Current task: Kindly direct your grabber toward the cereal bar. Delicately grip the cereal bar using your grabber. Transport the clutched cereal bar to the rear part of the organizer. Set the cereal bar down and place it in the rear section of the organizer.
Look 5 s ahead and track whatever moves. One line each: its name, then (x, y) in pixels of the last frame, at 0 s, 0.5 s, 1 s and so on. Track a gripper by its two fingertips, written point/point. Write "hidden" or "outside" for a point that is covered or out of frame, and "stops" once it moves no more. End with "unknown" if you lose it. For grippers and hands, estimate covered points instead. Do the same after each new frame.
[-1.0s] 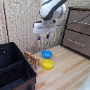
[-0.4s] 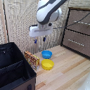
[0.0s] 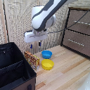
granola bar box: (32, 61) (32, 61) (32, 61) (32, 61) (32, 58) (33, 48) (35, 40) (36, 36) (37, 34) (37, 34) (36, 28)
gripper: (40, 45)/(32, 47) (36, 51)/(29, 54) (36, 56)/(29, 59) (34, 60)/(31, 61) (33, 58)/(31, 59) (34, 46)/(32, 47) (36, 38)/(34, 38) (37, 32)/(34, 31) (38, 30)/(35, 30) (39, 32)/(36, 31) (39, 26)/(36, 25)

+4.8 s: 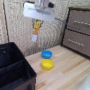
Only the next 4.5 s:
granola bar box: (36, 30) (36, 26) (33, 30) (29, 27) (23, 24) (16, 27) (10, 30) (4, 41) (4, 54) (2, 68)
gripper: (38, 29)/(35, 28) (39, 22)/(36, 21) (36, 29)/(33, 28) (30, 28)/(27, 28) (29, 14)/(26, 13) (22, 16)/(19, 15) (10, 22)/(7, 21) outside outside (1, 53)/outside

